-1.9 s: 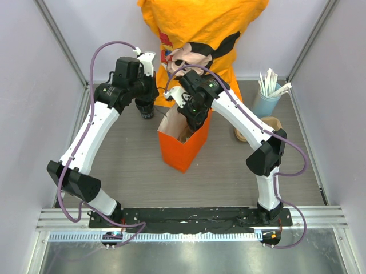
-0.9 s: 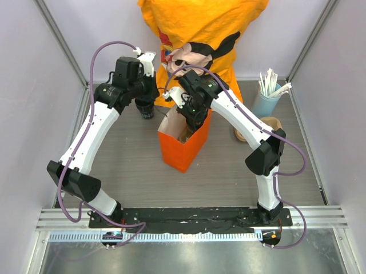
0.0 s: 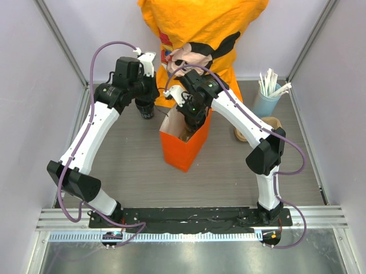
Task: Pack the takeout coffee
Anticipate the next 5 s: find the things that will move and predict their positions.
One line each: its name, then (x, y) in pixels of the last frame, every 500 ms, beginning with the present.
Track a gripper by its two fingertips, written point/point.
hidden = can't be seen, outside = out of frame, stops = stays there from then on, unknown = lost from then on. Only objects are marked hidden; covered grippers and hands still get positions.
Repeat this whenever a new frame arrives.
black lidded coffee cup: (194, 122) (195, 122) (195, 123) (195, 124) (195, 124) (195, 125) (194, 125) (194, 126) (194, 127) stops

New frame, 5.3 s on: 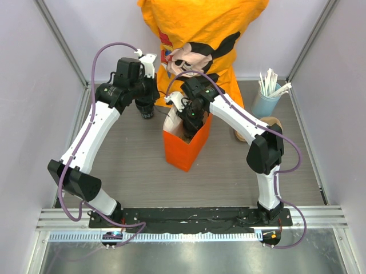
robot's left gripper: (158, 95)/(159, 95) (158, 95)/(159, 95) (158, 95)/(159, 95) (158, 95)/(159, 95) (158, 95)/(159, 95) (158, 95)/(159, 95) (154, 94)/(164, 97) (150, 89)/(168, 96) (145, 83)/(165, 91) (144, 86)/(164, 95) (144, 86)/(164, 95)
robot's right gripper: (191, 128)/(191, 127) (191, 128)/(191, 127) (191, 128)/(191, 127) (189, 132)/(195, 121) (187, 124)/(196, 110) (189, 112)/(201, 94) (203, 94)/(219, 74) (230, 87)/(252, 74) (254, 86)/(274, 82) (253, 89)/(264, 87) (256, 86)/(264, 84)

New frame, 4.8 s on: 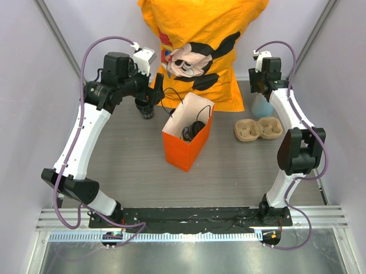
white wrapped straw: hidden hidden hidden (268, 87) (269, 83) (248, 84) (210, 94) (187, 100) hidden hidden hidden
robot's left gripper: (144, 86)/(164, 95) (145, 86)/(164, 95) (145, 86)/(164, 95) (145, 86)/(164, 95) (143, 85)/(163, 95) (132, 86)/(152, 96) (127, 87)/(147, 97) (121, 90)/(142, 99) (121, 89)/(142, 98) (120, 89)/(141, 98) (135, 91)/(153, 101)
robot's right gripper: (254, 87)/(265, 85) (258, 88)/(261, 87) (261, 85)/(261, 85) (270, 72)/(271, 72) (277, 67)/(277, 67) (270, 53)/(271, 53) (216, 63)/(216, 62) (184, 103)/(184, 103) (181, 116)/(183, 113) (180, 112)/(188, 97) (219, 89)/(237, 73)

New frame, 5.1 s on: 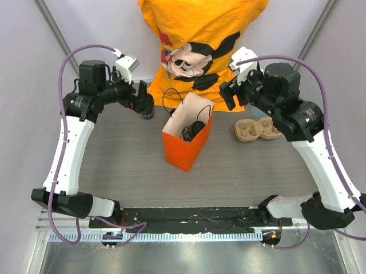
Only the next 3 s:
orange paper bag: (187, 132) (187, 132) (187, 132) (190, 131) (195, 130) (198, 130) (200, 130)
robot's left gripper: (137, 91)/(154, 102) (156, 104)/(167, 116) (162, 103)/(173, 115) (168, 107)/(175, 119) (174, 113)/(178, 125) (168, 110)/(175, 125) (117, 90)/(137, 101)
robot's right gripper: (221, 91)/(239, 76) (218, 110)/(232, 97) (208, 112)/(219, 100) (208, 101)/(221, 90) (210, 95)/(224, 85) (214, 97)/(232, 83) (247, 95)/(272, 79)

